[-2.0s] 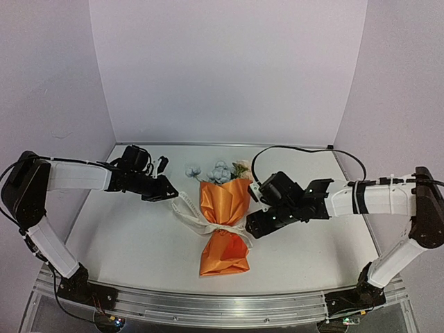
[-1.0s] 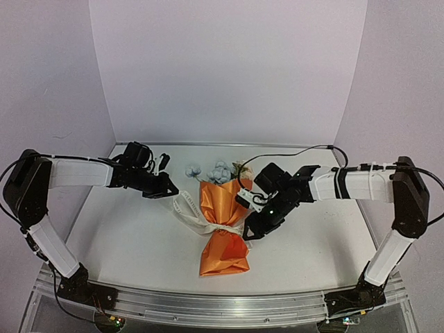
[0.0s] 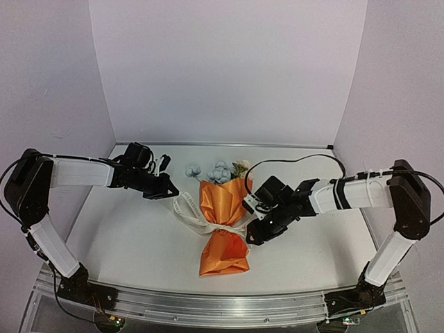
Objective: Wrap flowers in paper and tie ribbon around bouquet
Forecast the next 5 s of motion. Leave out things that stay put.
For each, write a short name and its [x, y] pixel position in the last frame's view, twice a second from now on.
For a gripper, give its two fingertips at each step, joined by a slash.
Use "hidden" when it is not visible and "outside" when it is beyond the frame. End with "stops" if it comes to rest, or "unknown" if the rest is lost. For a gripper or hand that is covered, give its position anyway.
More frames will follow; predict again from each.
orange wrapped flower bouquet: [224, 216] [224, 216] [225, 216] [230, 213] [232, 210] stops
cream printed ribbon: [210, 223] [210, 223] [211, 222] [213, 219] stops
left gripper: [179, 191]/[178, 194] [179, 191]/[178, 194] [178, 193]/[177, 195] [176, 197]/[176, 200] stops
right gripper: [246, 241]/[253, 244] [248, 245]/[254, 250] [253, 243]/[258, 248] [262, 234]/[266, 239] [264, 234]/[270, 241] [266, 229]/[268, 234] [266, 228]/[268, 233] [261, 229]/[267, 234] [256, 230]/[263, 234] [253, 229]/[260, 233] [255, 228]/[261, 231]

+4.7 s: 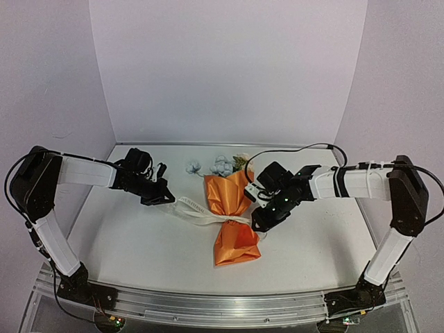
left gripper: [175, 198]/[174, 201] [174, 199]/[173, 202] [171, 201]/[170, 203] [170, 202]/[168, 205] [169, 202]/[169, 204] [170, 201]/[169, 204] [170, 201]/[169, 203] [170, 200]/[169, 203] [170, 201]/[168, 204] [168, 203]/[167, 206] [167, 205]/[165, 208]
right gripper: [252, 228]/[259, 232] [257, 227]/[262, 231] [268, 230]/[272, 233] [277, 234]/[281, 238] [267, 230]/[275, 236] [263, 229]/[272, 236] [266, 233]/[273, 238] [271, 234]/[274, 238] [278, 235]/[280, 239] [280, 238]/[282, 242] [278, 243]/[281, 248]

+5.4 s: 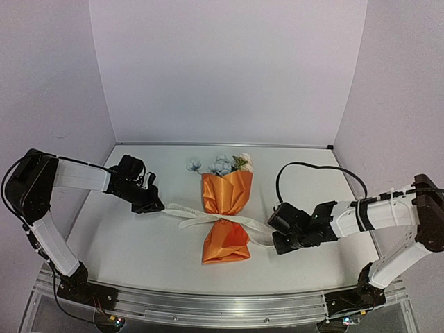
orange wrapped flower bouquet: [225, 207] [225, 207] [225, 207] [225, 207] [225, 207] [225, 207] [225, 207] [225, 207] [225, 207] [227, 208] [234, 208]
cream printed ribbon: [221, 220] [223, 220] [225, 221] [226, 221] [226, 221] [226, 221] [226, 221] [226, 220] [226, 220] [227, 219] [232, 218]
left gripper: [165, 207]/[163, 210] [171, 209]/[170, 212] [177, 211]/[176, 214] [182, 212]/[181, 216] [185, 212]/[184, 215] [185, 216]/[184, 220] [185, 216]/[184, 220] [187, 220]/[185, 224] [189, 224]/[186, 228] stops
right gripper: [275, 248]/[279, 254] [268, 238]/[272, 242] [260, 228]/[266, 230] [254, 224]/[261, 226] [252, 230]/[259, 232] [250, 229]/[257, 231] [256, 225]/[261, 228] [258, 224]/[261, 227] [257, 223]/[261, 226] [258, 220]/[261, 222] [265, 218]/[267, 220]

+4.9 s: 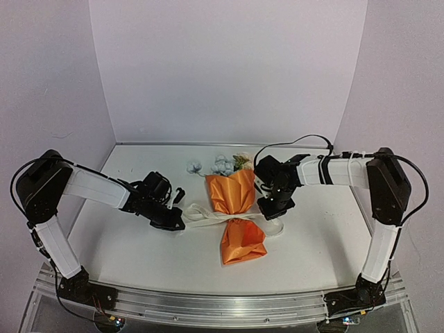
left gripper: [185, 225]/[184, 229] [203, 211]/[200, 215] [229, 225]/[225, 231] [234, 228]/[229, 237] [230, 225]/[225, 235] [226, 222]/[222, 235] [225, 223]/[221, 236] [221, 223]/[217, 235] [209, 221]/[201, 229] [198, 218]/[186, 223] [193, 218]/[180, 221]
right gripper: [265, 217]/[268, 220] [262, 220]/[265, 223] [256, 228]/[260, 231] [258, 225]/[261, 228] [262, 218]/[264, 221] [267, 214]/[269, 217] [275, 214]/[277, 217] [279, 217]/[283, 219] [277, 225]/[285, 226] [274, 233]/[287, 232] [271, 238]/[285, 237]

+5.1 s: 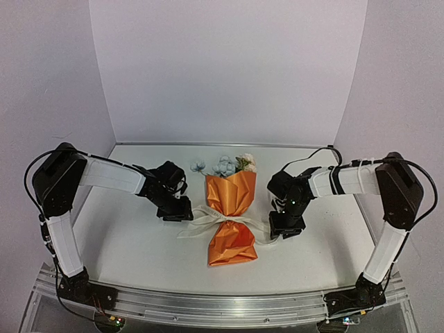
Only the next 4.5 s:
left gripper: [193, 218]/[180, 221] [193, 217]/[187, 219] [187, 216]/[183, 218] [182, 215]/[179, 217] [178, 214]/[175, 217] [174, 210]/[171, 214] [170, 185]/[165, 194] [167, 159]/[159, 173] [163, 153]/[155, 170] [161, 154]/[154, 171]
right gripper: [271, 238]/[284, 238] [273, 238]/[281, 238] [280, 237]/[284, 239] [280, 238]/[284, 240] [280, 239]/[284, 241] [281, 238]/[285, 241] [287, 231]/[293, 237] [292, 223]/[301, 233] [303, 224]/[311, 236] [308, 225]/[316, 239]

